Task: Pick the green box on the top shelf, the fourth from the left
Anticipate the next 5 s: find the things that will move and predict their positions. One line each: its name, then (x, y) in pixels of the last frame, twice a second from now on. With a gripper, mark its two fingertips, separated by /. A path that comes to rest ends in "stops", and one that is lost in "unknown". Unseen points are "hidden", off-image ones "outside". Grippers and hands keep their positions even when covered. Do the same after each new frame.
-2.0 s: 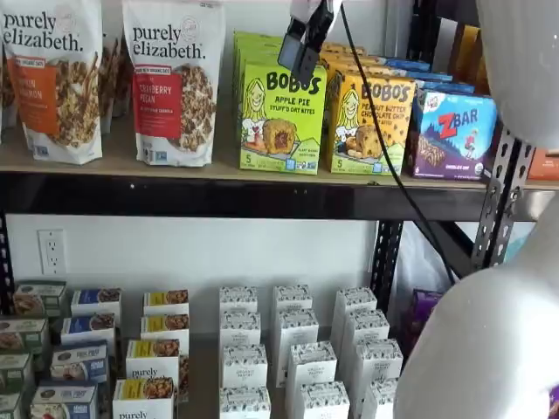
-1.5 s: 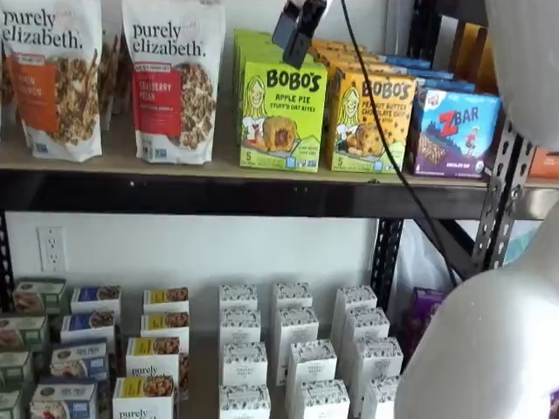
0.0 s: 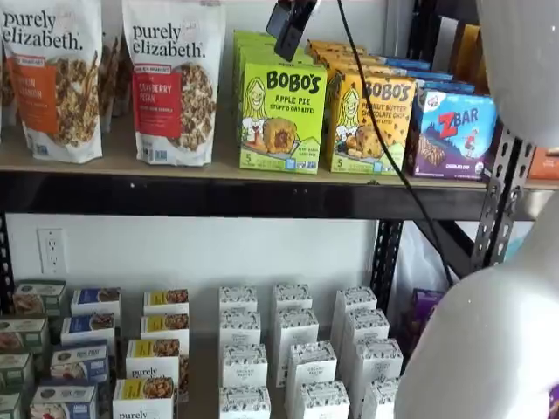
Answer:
white gripper with black fingers: (283, 57)/(273, 33) (281, 58)/(273, 34) (283, 56)/(274, 32) (284, 52)/(274, 31) (285, 52)/(275, 31) (285, 52)/(276, 32) (283, 54)/(274, 33) (280, 62)/(272, 39) (279, 69)/(272, 46) (282, 74)/(275, 51) (285, 80)/(278, 56)

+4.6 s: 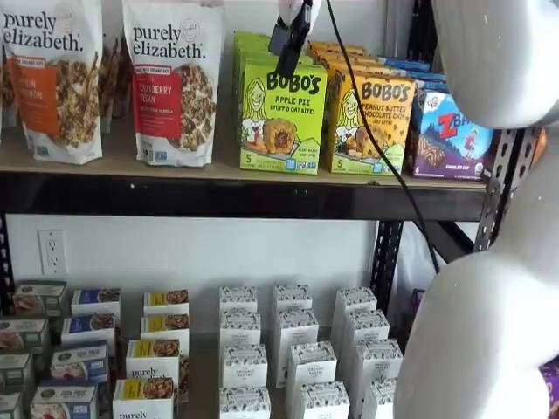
white gripper with black fingers: (283, 75)/(276, 51) (285, 81)/(278, 57) (288, 87)/(280, 63) (289, 92)/(281, 67) (290, 97)/(282, 71) (289, 103)/(282, 76) (287, 105)/(282, 82) (283, 106)/(282, 89) (281, 106)/(281, 92) (282, 103)/(282, 90) (285, 100)/(284, 87)

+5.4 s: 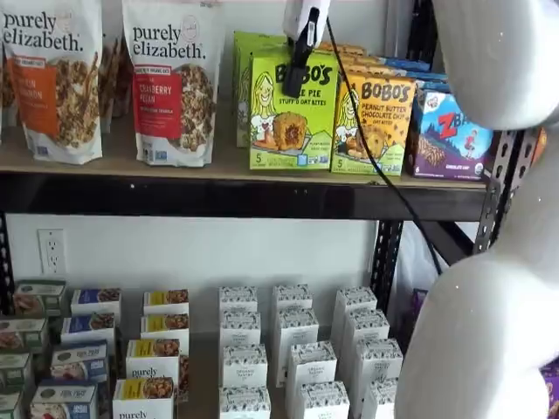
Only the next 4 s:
green Bobo's apple pie box: (293, 110) (309, 110) (325, 111) (340, 115) (350, 121) (356, 125) (361, 125) (366, 127) (370, 138)
white gripper with black fingers: (291, 94)/(290, 82) (308, 94)/(305, 82) (324, 93)/(321, 81) (338, 97)/(333, 85) (349, 105)/(342, 93) (355, 109)/(349, 97) (361, 109)/(354, 97) (367, 112)/(359, 100) (372, 123)/(364, 111)

